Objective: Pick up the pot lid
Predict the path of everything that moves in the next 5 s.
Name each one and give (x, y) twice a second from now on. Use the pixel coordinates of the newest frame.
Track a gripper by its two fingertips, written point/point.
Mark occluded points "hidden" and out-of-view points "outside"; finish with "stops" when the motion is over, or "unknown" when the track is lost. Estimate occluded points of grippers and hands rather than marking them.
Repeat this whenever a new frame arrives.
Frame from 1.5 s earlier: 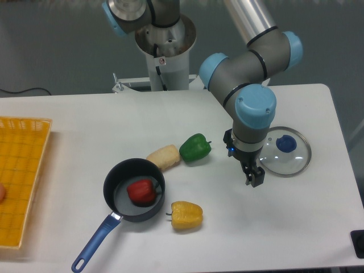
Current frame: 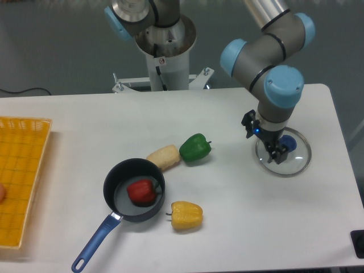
gripper: (271, 160)/(252, 137) (280, 142)/(262, 120) (285, 137)/(269, 114) (301, 149)/(287, 126) (301, 152)/(286, 129) (295, 158)/(281, 135) (293, 158)/(279, 135) (294, 157)/(280, 134) (294, 154)/(283, 135) (292, 153)/(283, 137) (291, 152)/(283, 139)

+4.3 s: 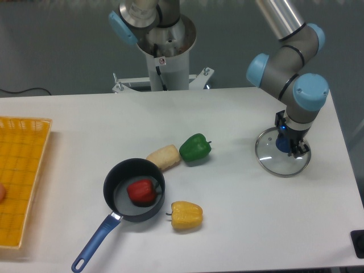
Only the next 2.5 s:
glass pot lid with blue knob: (283, 152) (282, 152) (275, 151) (268, 149) (260, 147) (247, 148)
gripper: (293, 153)/(283, 136) (291, 152)/(283, 139) (292, 151)/(284, 138) (286, 147)/(277, 133) (269, 147)/(259, 133) (256, 147)/(246, 134)

